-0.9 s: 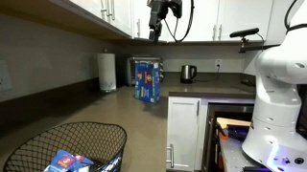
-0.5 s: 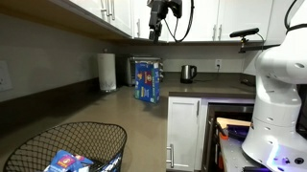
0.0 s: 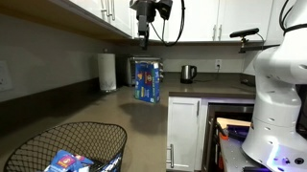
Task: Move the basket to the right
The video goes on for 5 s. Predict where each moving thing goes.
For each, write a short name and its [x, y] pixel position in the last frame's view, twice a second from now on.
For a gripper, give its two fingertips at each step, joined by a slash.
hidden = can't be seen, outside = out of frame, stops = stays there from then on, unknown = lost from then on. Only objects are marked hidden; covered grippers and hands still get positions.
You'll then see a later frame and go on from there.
black wire basket with snack packets: [70, 154] [70, 154] [70, 154] [70, 154] [70, 154] [70, 154] [71, 153] [74, 152] [81, 145] [93, 119] [105, 98]
gripper: [144, 51]/[142, 48] [121, 65]/[117, 64] [118, 70]/[114, 70] [114, 93]/[104, 97] [95, 101]/[79, 107] [93, 124]/[74, 133] [95, 135]/[84, 143] [97, 133]/[95, 134] [100, 124]/[100, 125] [107, 100]/[106, 101] [117, 87]/[117, 87]

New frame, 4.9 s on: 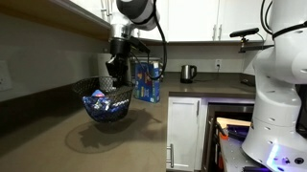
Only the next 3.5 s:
black wire basket with snack packets: [105, 98] [107, 93] [110, 87] [111, 93] [112, 99] [112, 103] stops
gripper: [116, 88]/[116, 88] [121, 80]/[120, 80] [122, 81]/[122, 81] [123, 89]/[122, 89] [124, 94]/[124, 94] [126, 93]/[119, 93] [129, 87]/[117, 88] [135, 81]/[123, 82]

